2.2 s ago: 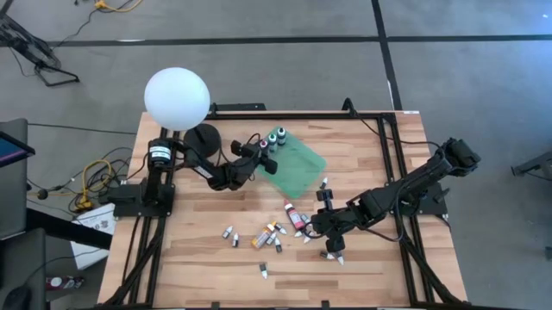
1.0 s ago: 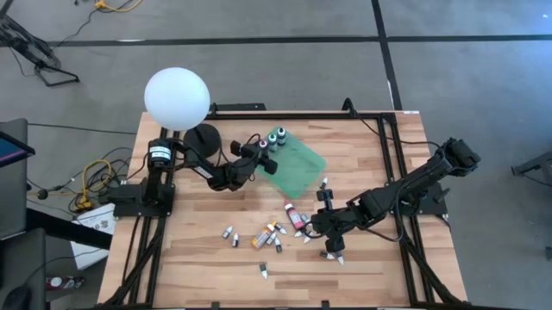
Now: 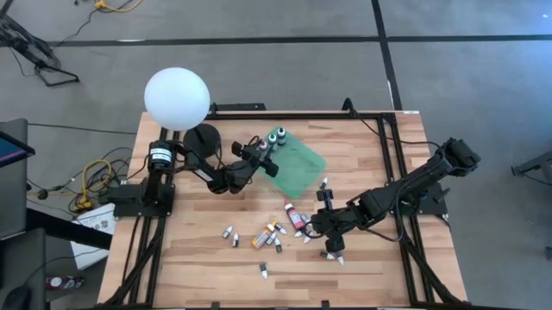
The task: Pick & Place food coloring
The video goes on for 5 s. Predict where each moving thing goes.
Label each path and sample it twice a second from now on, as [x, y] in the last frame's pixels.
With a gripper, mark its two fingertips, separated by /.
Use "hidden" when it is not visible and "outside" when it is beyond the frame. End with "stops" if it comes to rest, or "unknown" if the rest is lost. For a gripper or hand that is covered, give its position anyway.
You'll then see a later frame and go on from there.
robot's left gripper: [263, 140]/[273, 146] [262, 140]/[273, 146] [261, 139]/[271, 146] [248, 163]/[259, 171] [232, 211]/[241, 222] [231, 219]/[239, 232] stops
robot's right gripper: [311, 222]/[311, 222] [311, 222]/[311, 222] [311, 222]/[311, 222] [303, 220]/[303, 220] [299, 223]/[300, 218] [293, 226]/[296, 219] [295, 221]/[299, 213] [294, 223]/[298, 215] [294, 227]/[297, 221] [307, 236]/[309, 228] [320, 233]/[321, 225]

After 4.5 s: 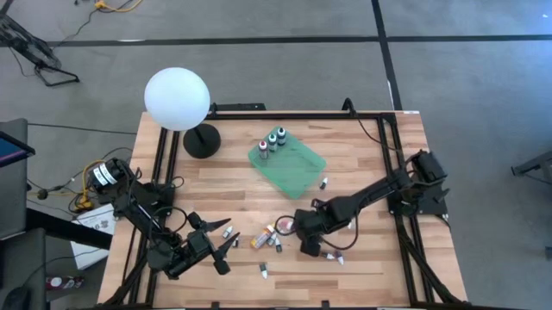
large pink food coloring bottle: [299, 224] hidden hidden hidden [319, 229] [322, 228] [326, 228] [329, 226] [329, 225] [326, 225] [322, 226]
robot's right gripper: [307, 236]/[309, 228] [320, 233]/[321, 225] [333, 231]/[332, 222] [320, 232]/[319, 223] [307, 230]/[306, 222] [309, 230]/[307, 223] [315, 228]/[313, 221] [319, 231]/[317, 223] [319, 230]/[317, 224] [318, 230]/[317, 224] [313, 231]/[311, 225]

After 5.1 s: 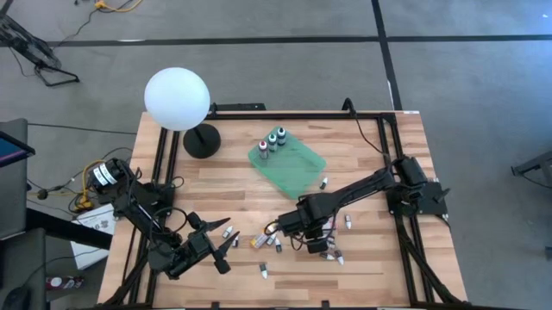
large pink food coloring bottle: [322, 226] [318, 226] hidden hidden hidden hidden [298, 232] hidden hidden hidden hidden
small dark bottle with white cap: [272, 238] [272, 238] [272, 238] [272, 238] [270, 240] [267, 244] [265, 247] stops
robot's right gripper: [311, 231]/[309, 225] [306, 232]/[304, 225] [304, 221]/[303, 214] [307, 200]/[307, 193] [306, 180]/[306, 177] [302, 213]/[301, 210] [303, 236]/[299, 231] [298, 238]/[289, 230] [299, 233]/[288, 227] stops

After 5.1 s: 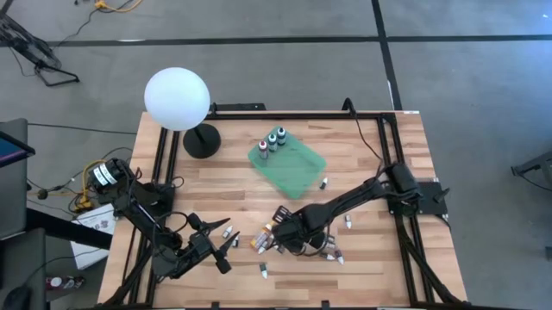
large pink food coloring bottle: hidden hidden hidden hidden hidden [310, 232] [310, 232] hidden [317, 224] [317, 224] hidden
robot's right gripper: [298, 232]/[288, 225] [301, 231]/[293, 223] [306, 236]/[301, 228] [308, 240]/[304, 229] [307, 242]/[302, 229] [299, 245]/[292, 232] [300, 244]/[294, 233] [305, 237]/[302, 231] [307, 238]/[302, 227] [305, 241]/[299, 231] [306, 236]/[302, 229]

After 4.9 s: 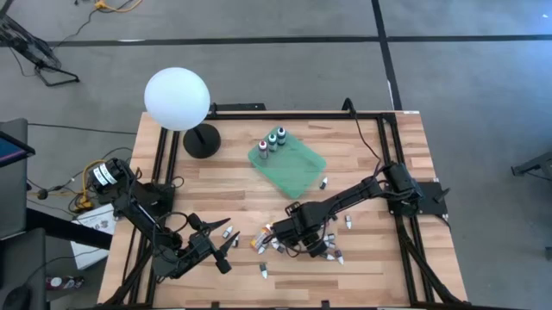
large pink food coloring bottle: hidden hidden hidden hidden hidden hidden hidden hidden hidden [306, 189] [336, 166]
robot's right gripper: [305, 236]/[301, 229] [308, 235]/[303, 228] [307, 233]/[304, 227] [307, 233]/[304, 227] [307, 233]/[304, 227] [307, 233]/[304, 227] [307, 233]/[304, 227] [295, 239]/[291, 232] [289, 230]/[286, 223] [300, 198]/[297, 190] [325, 175]/[322, 166]

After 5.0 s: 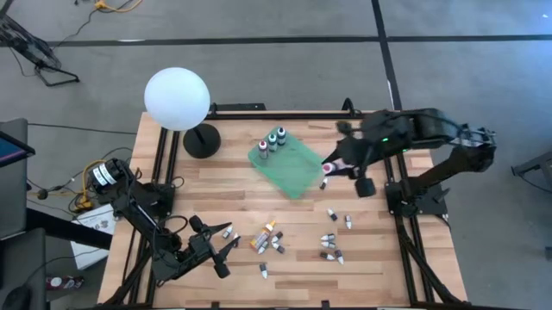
large pink food coloring bottle: [336, 166] [359, 158] [364, 153] [348, 147] [326, 144] [305, 140] [297, 142] [290, 143] stops
robot's right gripper: [325, 175]/[322, 166] [351, 162]/[349, 153] [359, 153]/[360, 144] [346, 145]/[349, 138] [321, 142]/[325, 136] [302, 137]/[306, 132] [285, 137]/[289, 133] stops

